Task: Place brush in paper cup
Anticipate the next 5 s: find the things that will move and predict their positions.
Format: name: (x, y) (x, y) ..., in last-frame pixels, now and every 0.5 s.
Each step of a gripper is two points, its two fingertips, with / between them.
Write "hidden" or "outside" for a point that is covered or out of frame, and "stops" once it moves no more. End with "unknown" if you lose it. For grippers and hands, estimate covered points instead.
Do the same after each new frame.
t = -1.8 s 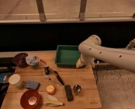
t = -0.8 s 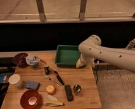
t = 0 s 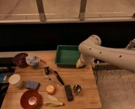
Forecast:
robot's right gripper: (78, 68)/(92, 67) (76, 68)/(90, 66) (64, 64)/(77, 60) (56, 65)/(68, 58) (55, 65)/(67, 58) (47, 69)/(58, 62) (47, 71)/(58, 64) (48, 72)/(59, 66) (50, 76)/(61, 71) (51, 79)/(62, 74) (54, 78)/(60, 75)

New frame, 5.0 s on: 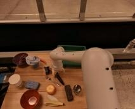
black dish brush: (55, 75) (55, 74) (55, 69) (53, 65) (43, 61) (34, 60) (33, 60) (25, 66) (20, 71) (21, 74) (23, 77)
robot's right gripper: (54, 78)/(60, 75) (57, 76)/(58, 76) (57, 73)/(57, 73) (55, 67)/(56, 66) (46, 63)/(47, 62) (33, 62)/(34, 61) (34, 62)/(34, 61) (27, 66)/(28, 65) (20, 72)/(21, 71) (22, 76)/(23, 75) (23, 78)/(24, 77)

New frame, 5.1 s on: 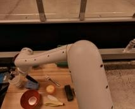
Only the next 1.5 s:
robot's right gripper: (24, 78)/(24, 77) (24, 79)/(25, 78) (23, 80)/(24, 78) (18, 84)/(26, 75)

